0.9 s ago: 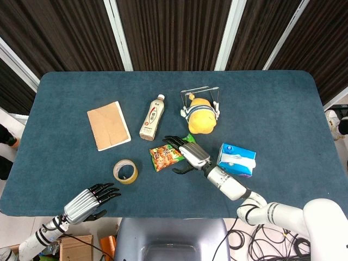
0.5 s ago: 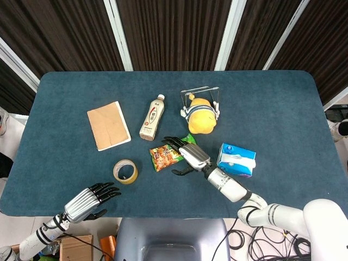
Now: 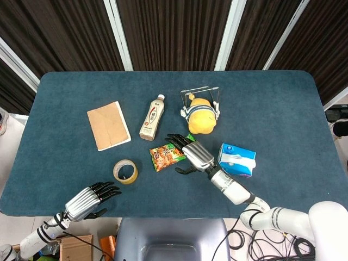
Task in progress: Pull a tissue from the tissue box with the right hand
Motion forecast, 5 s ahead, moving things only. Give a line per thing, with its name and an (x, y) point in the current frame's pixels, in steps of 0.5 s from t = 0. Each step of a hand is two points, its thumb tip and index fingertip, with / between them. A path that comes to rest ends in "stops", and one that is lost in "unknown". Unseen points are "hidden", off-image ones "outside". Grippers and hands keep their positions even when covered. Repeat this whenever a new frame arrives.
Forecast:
white tissue: (239, 160) (239, 160) (238, 160) (237, 160) (237, 160) (237, 160) (237, 160) (242, 157) (257, 153) (293, 164) (278, 180)
left robot hand: (107, 209)/(122, 192) (90, 193)/(101, 174) (64, 181)/(69, 160) (57, 179)/(61, 157) (61, 181)/(65, 160) (62, 182)/(67, 160) (63, 182)/(67, 160) (63, 182)/(68, 161) (64, 183)/(69, 161) (66, 184)/(72, 163) (68, 186)/(74, 165)
right robot hand: (175, 169)/(165, 139) (191, 164)/(182, 133) (219, 169)/(215, 138) (238, 169)/(236, 141) (242, 169)/(242, 147) (243, 168)/(242, 151) (245, 165)/(243, 152) (251, 162)/(250, 149) (275, 158)/(276, 143) (312, 167)/(316, 151) (320, 162)/(325, 145)

